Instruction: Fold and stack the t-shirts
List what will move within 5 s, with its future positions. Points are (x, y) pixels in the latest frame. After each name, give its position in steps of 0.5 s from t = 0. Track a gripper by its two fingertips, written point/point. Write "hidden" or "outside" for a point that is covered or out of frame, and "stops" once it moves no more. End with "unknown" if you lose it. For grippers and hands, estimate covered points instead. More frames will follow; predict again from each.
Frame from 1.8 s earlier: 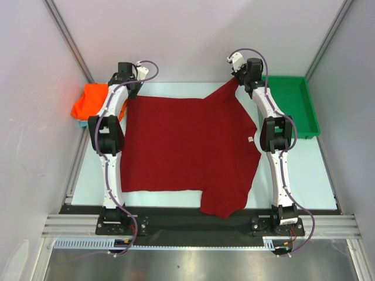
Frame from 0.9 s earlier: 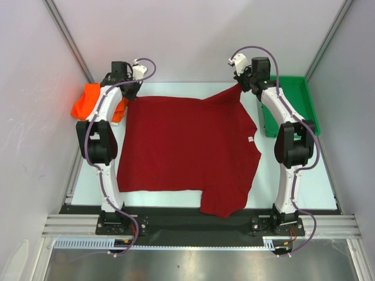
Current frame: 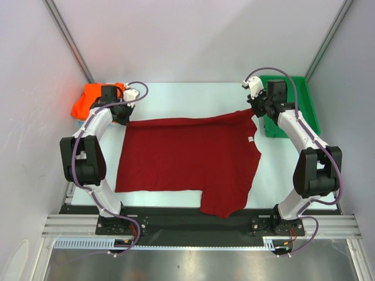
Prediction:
robot's left gripper: (128, 121)/(128, 121) (129, 131)/(129, 131) (126, 126)/(129, 128) (131, 137)/(134, 138) (132, 143)/(134, 144) (132, 145)/(134, 146) (131, 144)/(134, 145) (132, 142)/(134, 143) (130, 132)/(132, 133) stops
robot's right gripper: (253, 108)/(253, 108) (249, 134)/(249, 134) (245, 136)/(251, 132) (231, 133)/(236, 129) (222, 136)/(227, 132) (223, 134)/(223, 134) (221, 135)/(221, 135) (216, 150)/(218, 148) (237, 125)/(240, 123) (245, 126)/(250, 123) (246, 121)/(246, 121)

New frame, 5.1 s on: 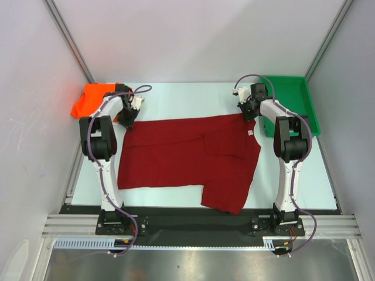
dark red t-shirt: (194, 156) (193, 146) (193, 139) stops
robot's left gripper: (131, 130)/(131, 130) (133, 119)/(133, 119) (131, 109)/(136, 112) (139, 99)/(149, 105) (132, 134)/(144, 140) (124, 142)/(138, 147) (122, 143)/(136, 148) (116, 154)/(129, 157) (113, 163)/(125, 164) (116, 160)/(124, 160) (116, 163)/(124, 163)
robot's right gripper: (246, 119)/(246, 119) (245, 111)/(245, 111) (242, 107)/(248, 104) (245, 102)/(251, 96) (231, 185)/(231, 173) (236, 202)/(234, 191) (235, 203)/(233, 193) (233, 200)/(232, 194) (236, 194)/(236, 194) (237, 191)/(237, 191) (237, 190)/(237, 190)

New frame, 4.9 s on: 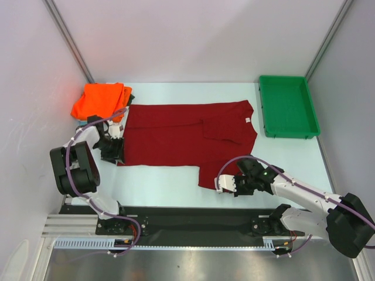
dark red t-shirt: (193, 139) (193, 139) (190, 135) (190, 130) (190, 127) (190, 124) stops
robot's left gripper: (116, 163)/(124, 163) (121, 165)/(121, 165) (117, 158)/(117, 158) (117, 142)/(117, 142) (119, 133)/(119, 133) (120, 119)/(124, 119) (124, 130)/(128, 131) (126, 138)/(130, 139) (128, 141)/(128, 141) stops
robot's right gripper: (237, 190)/(237, 190) (237, 190)/(237, 190) (236, 158)/(236, 158) (243, 139)/(243, 139) (240, 126)/(240, 126) (233, 97)/(236, 93) (219, 119)/(224, 111) (216, 123)/(221, 116) (216, 128)/(220, 121) (216, 131)/(219, 124) (216, 125)/(216, 125)

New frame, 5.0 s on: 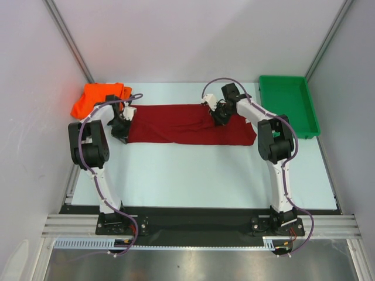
dark red t-shirt: (190, 124) (190, 124) (190, 124) (190, 124) (190, 124) (189, 124) (189, 127) (188, 134) (184, 137) (178, 138) (177, 139)
robot's left gripper: (126, 143)/(126, 143) (126, 145)/(126, 145) (124, 150)/(124, 150) (119, 141)/(124, 143) (126, 140)/(128, 143) (126, 142)/(126, 142) (127, 154)/(127, 154) (130, 170)/(130, 170) (134, 179)/(134, 179) (145, 188)/(145, 188) (157, 196)/(157, 196)
robot's right gripper: (216, 124)/(216, 124) (205, 98)/(210, 91) (223, 116)/(229, 109) (234, 126)/(240, 119) (234, 130)/(240, 123) (235, 132)/(241, 124) (237, 125)/(244, 118) (231, 116)/(237, 110) (223, 112)/(229, 105) (209, 100)/(217, 90) (206, 94)/(215, 84)

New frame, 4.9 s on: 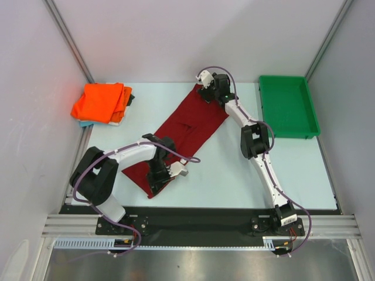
dark red t-shirt: (177, 139) (180, 140) (180, 140) (180, 140) (180, 142) (183, 143) (185, 143) stops
robot's left gripper: (155, 195)/(155, 195) (162, 187)/(163, 192) (167, 184)/(169, 188) (167, 188)/(168, 191) (169, 196)/(169, 196) (177, 198)/(177, 198) (192, 193)/(192, 193) (193, 190)/(194, 193) (180, 190)/(182, 196) (183, 187)/(184, 197) (186, 196)/(187, 199)
robot's right gripper: (206, 95)/(215, 85) (212, 91)/(224, 81) (218, 109)/(231, 104) (219, 116)/(232, 113) (218, 111)/(231, 108) (217, 107)/(230, 104) (215, 105)/(227, 104) (211, 97)/(223, 97) stops

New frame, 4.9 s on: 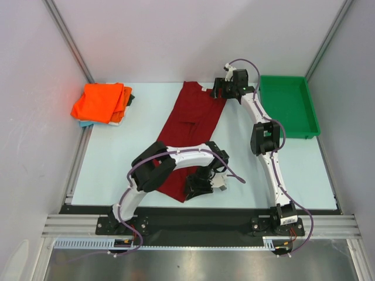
dark red t-shirt: (186, 140) (186, 140) (186, 140) (186, 140) (186, 140) (186, 141) (187, 143) (189, 145) (194, 146) stops
robot's left gripper: (186, 195)/(187, 200) (199, 197)/(199, 197) (210, 193)/(211, 196) (189, 170)/(192, 181) (185, 182)/(188, 191) (187, 185)/(189, 192) (189, 188)/(192, 195) (198, 189)/(200, 196) (210, 188)/(213, 195) (201, 158)/(205, 175) (151, 173)/(162, 173)
robot's right gripper: (211, 96)/(222, 96) (211, 95)/(223, 95) (215, 91)/(225, 92) (218, 77)/(229, 78) (217, 90)/(229, 90) (214, 103)/(225, 102) (208, 99)/(220, 99) (209, 94)/(220, 95) (212, 93)/(223, 94) (225, 91)/(237, 94) (216, 180)/(228, 182)

